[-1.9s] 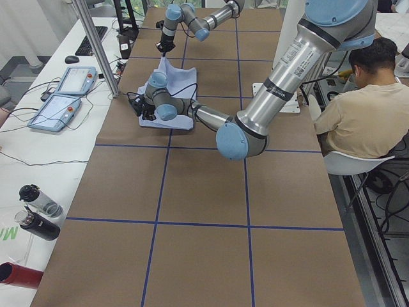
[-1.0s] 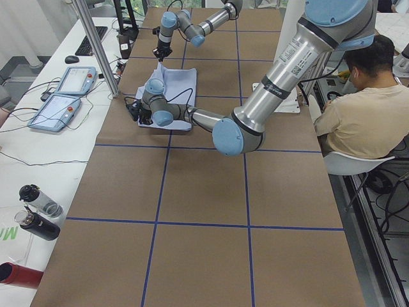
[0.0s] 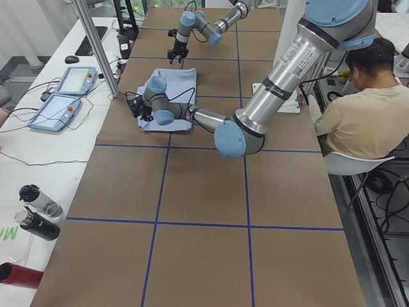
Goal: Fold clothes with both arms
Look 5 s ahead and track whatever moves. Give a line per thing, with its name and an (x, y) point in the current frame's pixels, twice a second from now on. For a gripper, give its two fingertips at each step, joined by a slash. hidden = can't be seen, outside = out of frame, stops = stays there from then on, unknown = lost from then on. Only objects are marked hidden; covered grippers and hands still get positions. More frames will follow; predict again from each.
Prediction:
light blue shirt: (169, 98) (169, 98) (169, 98) (171, 98) (178, 95) (185, 92) (196, 89) (214, 86) (217, 86) stops
robot's left gripper: (142, 119)/(140, 115) (143, 122)/(141, 118) (143, 124)/(141, 120) (144, 124)/(142, 120) (144, 125)/(142, 122) (145, 123)/(143, 119) (151, 114)/(149, 109) (167, 104)/(164, 95) (192, 108)/(187, 93) (206, 113)/(200, 100) (207, 118)/(201, 105)
robot's right gripper: (171, 64)/(179, 63) (190, 68)/(197, 67) (193, 70)/(200, 68) (192, 72)/(198, 70) (194, 71)/(194, 71) (202, 70)/(202, 70) (235, 73)/(235, 73) (256, 71)/(256, 71) (256, 69)/(262, 66) (232, 62)/(243, 59) (225, 62)/(236, 59)

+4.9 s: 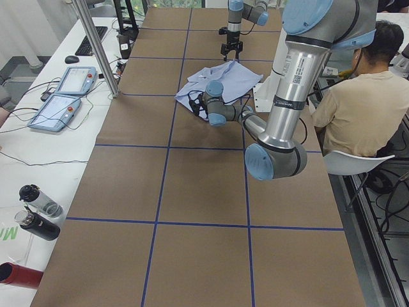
light blue shirt: (219, 86) (219, 86) (219, 86) (219, 86) (215, 88) (205, 92) (195, 96) stops
robot's left gripper: (207, 117)/(201, 105) (207, 120)/(201, 108) (208, 121)/(202, 111) (206, 119)/(203, 115) (201, 120)/(201, 120) (175, 116)/(175, 116) (150, 103)/(150, 103) (143, 104)/(142, 91) (153, 113)/(154, 97) (163, 122)/(164, 106) (167, 128)/(167, 112)
robot's right gripper: (226, 62)/(236, 59) (224, 62)/(235, 60) (223, 61)/(234, 59) (222, 61)/(233, 59) (221, 61)/(232, 59) (218, 60)/(230, 58) (217, 59)/(228, 57) (214, 60)/(225, 58) (219, 72)/(225, 67) (225, 77)/(225, 68) (225, 84)/(222, 73)

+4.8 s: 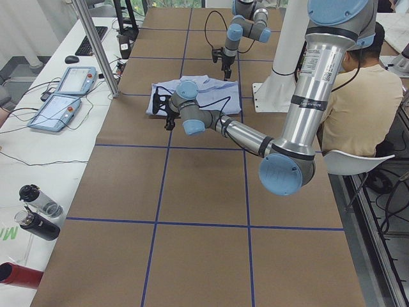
robot's right gripper: (226, 81)/(223, 71) (226, 86)/(222, 75) (227, 87)/(222, 76) (226, 87)/(222, 76) (222, 83)/(217, 72) (222, 73)/(217, 63) (219, 74)/(214, 63) (215, 81)/(211, 70) (208, 81)/(204, 70) (205, 73)/(200, 62) (203, 71)/(199, 60)

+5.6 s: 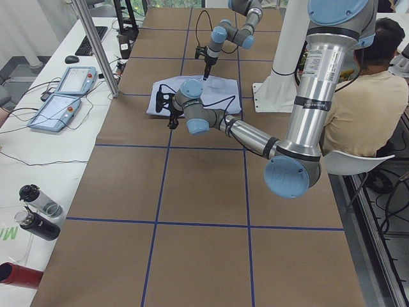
robot's left gripper: (169, 126)/(170, 109) (169, 124)/(170, 107) (169, 124)/(170, 107) (169, 124)/(169, 107) (169, 123)/(169, 107) (169, 124)/(170, 107) (169, 123)/(170, 107) (170, 123)/(170, 106) (182, 113)/(179, 96) (221, 110)/(215, 95) (237, 115)/(230, 103)
robot's right gripper: (205, 80)/(207, 71) (214, 79)/(221, 74) (222, 80)/(232, 77) (226, 82)/(236, 79) (228, 83)/(237, 80) (227, 83)/(236, 81) (227, 84)/(235, 81) (230, 83)/(230, 83) (231, 82)/(231, 81) stops

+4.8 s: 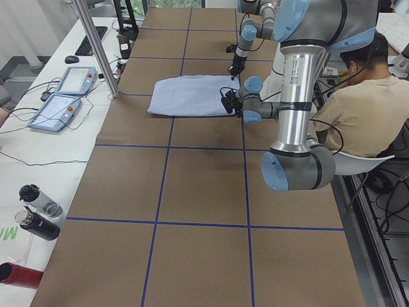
light blue shirt: (196, 96) (196, 96) (196, 96) (196, 96) (193, 96) (190, 95) (188, 96) (184, 96) (179, 96) (175, 96) (172, 96)
robot's left gripper: (234, 115)/(227, 102) (240, 115)/(233, 105) (241, 114)/(237, 108) (241, 111)/(241, 111) (241, 93)/(241, 93) (224, 83)/(224, 83) (210, 84)/(210, 84) (196, 87)/(196, 86) (175, 90)/(175, 90) (162, 92)/(162, 91) (153, 95)/(152, 95)
robot's right gripper: (233, 80)/(233, 80) (233, 80)/(233, 80) (233, 80)/(233, 80) (233, 80)/(233, 80) (233, 74)/(233, 74) (222, 64)/(222, 64) (208, 63)/(208, 63) (194, 65)/(195, 65) (178, 67)/(178, 67) (169, 71)/(169, 71) (166, 73)/(167, 73)

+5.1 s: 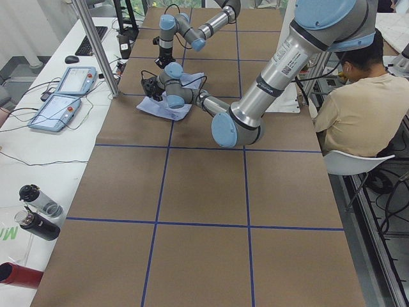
robot's left gripper: (151, 96)/(150, 95) (142, 103)/(138, 92) (141, 104)/(136, 89) (148, 112)/(146, 96) (152, 116)/(153, 100) (153, 113)/(154, 96) stops
robot's right gripper: (165, 74)/(166, 73) (157, 73)/(162, 72) (153, 72)/(165, 69) (159, 75)/(171, 72) (163, 77)/(174, 73) (167, 78)/(174, 76) (171, 81)/(176, 79) (173, 82)/(178, 80) (176, 81)/(180, 79) stops

